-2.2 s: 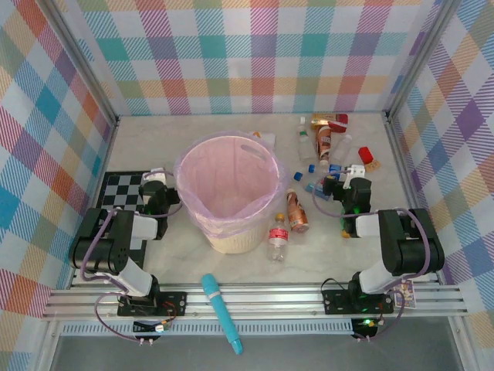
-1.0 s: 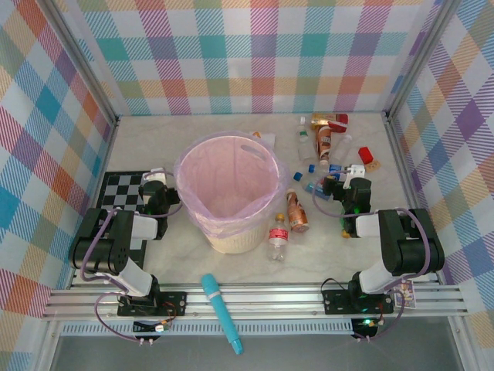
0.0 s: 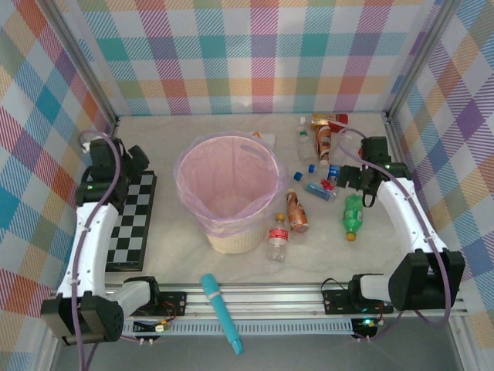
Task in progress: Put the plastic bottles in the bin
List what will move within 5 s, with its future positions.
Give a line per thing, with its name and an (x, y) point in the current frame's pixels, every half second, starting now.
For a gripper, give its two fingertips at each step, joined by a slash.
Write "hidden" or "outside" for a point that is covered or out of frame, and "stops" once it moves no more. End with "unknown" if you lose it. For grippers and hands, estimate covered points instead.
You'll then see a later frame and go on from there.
green plastic bottle: (353, 216) (364, 220) (360, 220) (364, 209) (329, 148) (294, 140) (258, 168) (237, 198) (229, 211) stops
red-label bottle with yellow cap: (278, 238) (278, 238) (278, 238) (278, 238) (284, 239) (288, 239) stops
bin with pink liner: (231, 190) (232, 190) (233, 190) (233, 190) (242, 188) (245, 187) stops
robot's left gripper: (111, 171)/(135, 155) (165, 164)/(183, 154) (182, 183)/(197, 174) (185, 183)/(199, 175) (193, 182)/(208, 175) (197, 180)/(213, 174) (186, 165)/(211, 160) (178, 162)/(203, 157) (192, 165)/(214, 160) (194, 169)/(216, 164) (195, 170)/(216, 165)
robot's right gripper: (346, 180)/(376, 187) (345, 208)/(374, 215) (349, 216)/(370, 221) (355, 204)/(372, 209) (331, 137)/(347, 141) (253, 127)/(268, 124) (234, 172)/(248, 166) (226, 171)/(250, 161) (268, 131)/(298, 124) (346, 148)/(373, 157) (337, 145)/(357, 156)

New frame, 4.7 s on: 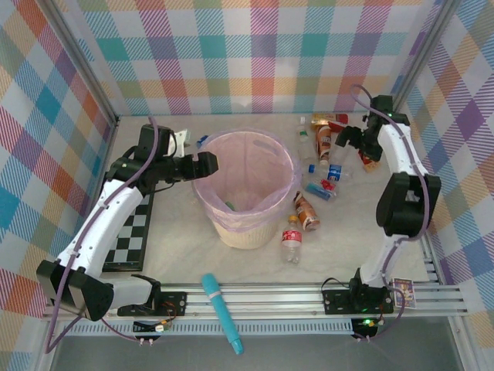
clear unlabeled bottle: (341, 150) (341, 150) (342, 149) (348, 108) (277, 119) (244, 162) (249, 196) (253, 204) (252, 203) (251, 201) (250, 199)
robot's left gripper: (194, 170)/(216, 165) (195, 170)/(216, 165) (195, 169)/(216, 164) (195, 169)/(216, 164) (195, 169)/(215, 165) (199, 165)/(210, 162) (201, 163)/(204, 162) (200, 161)/(202, 161) (199, 160)/(200, 160) stops
robot's right gripper: (341, 145)/(364, 155) (336, 146)/(354, 157) (337, 148)/(350, 156) (348, 110)/(361, 118) (269, 122)/(284, 120) (235, 173)/(249, 167) (236, 186)/(255, 179) (230, 176)/(254, 166) (297, 119)/(324, 124) (335, 115)/(348, 138) (339, 121)/(347, 144)

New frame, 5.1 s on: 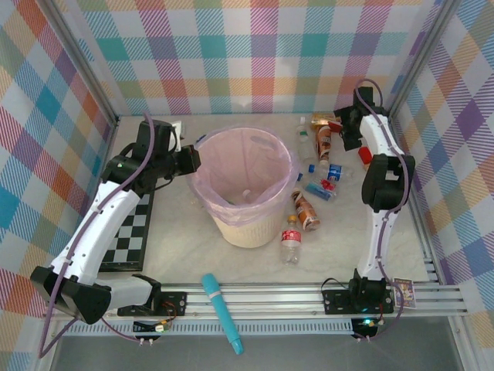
bottle with gold and red label: (327, 122) (327, 122) (327, 122) (329, 123) (322, 115) (314, 106) (306, 97) (280, 142) (254, 188) (246, 203) (242, 203)
robot's right gripper: (340, 120)/(347, 143) (338, 113)/(343, 136) (337, 113)/(340, 135) (339, 116)/(340, 133) (352, 110)/(352, 127) (364, 75)/(367, 92) (315, 77)/(327, 84) (246, 152)/(260, 146) (229, 197)/(242, 187) (225, 203)/(246, 187) (248, 148)/(277, 133)

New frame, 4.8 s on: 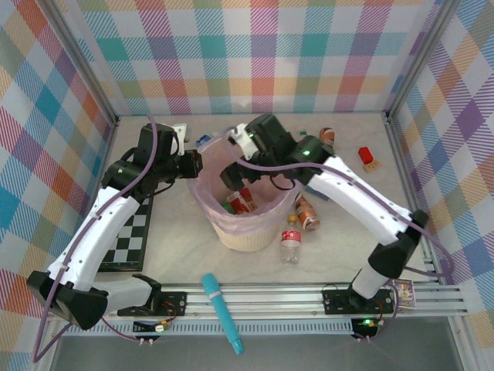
brown coffee bottle with white cap: (325, 147) (325, 147) (325, 147) (326, 148) (337, 125) (348, 103) (318, 122) (259, 167) (236, 193) (235, 202) hidden
robot's right gripper: (228, 175)/(252, 156) (311, 133)/(341, 135) (326, 141)/(346, 148) (320, 143)/(336, 150) (331, 137)/(342, 143) (349, 101)/(360, 107) (291, 107)/(302, 107) (230, 178)/(241, 173) (234, 202)/(251, 195) (226, 183)/(252, 170) (281, 139)/(311, 130)

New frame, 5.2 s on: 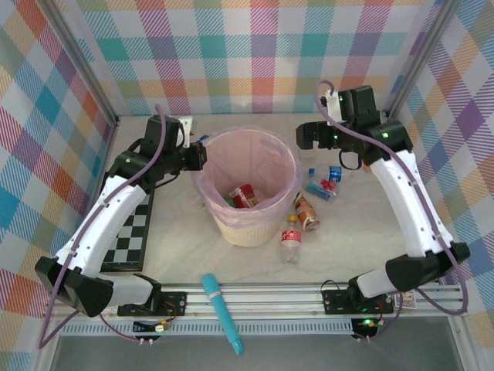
clear bottle with green neck label: (306, 145) (306, 145) (306, 145) (312, 129) (314, 102) (264, 119) (239, 166) (241, 178) (243, 189) (245, 196) (244, 196)
robot's right gripper: (301, 135)/(332, 132) (298, 151)/(322, 152) (295, 154)/(315, 155) (304, 152)/(317, 153) (315, 107)/(329, 109) (257, 142)/(270, 135) (244, 186)/(257, 177) (244, 201)/(256, 193) (237, 209)/(261, 198) (234, 176)/(261, 164) (314, 134)/(344, 142)

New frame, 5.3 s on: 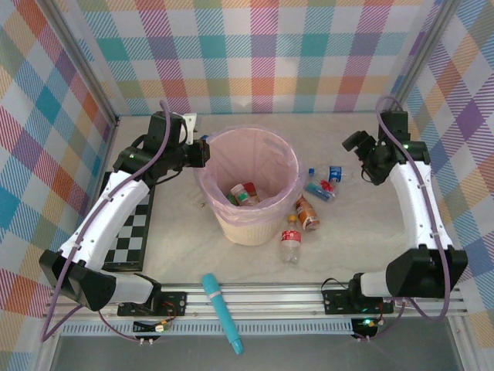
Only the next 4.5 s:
Pepsi bottle: (332, 173) (329, 172) (327, 170) (327, 163) (339, 140) (304, 132) (256, 158) (240, 177) (236, 180) (230, 177)
robot's right gripper: (348, 147)/(367, 171) (342, 162)/(352, 186) (336, 165)/(344, 187) (342, 162)/(346, 178) (354, 142)/(360, 158) (336, 102)/(347, 117) (251, 144)/(269, 145) (239, 164)/(261, 162) (229, 162)/(258, 152) (281, 131)/(313, 121)

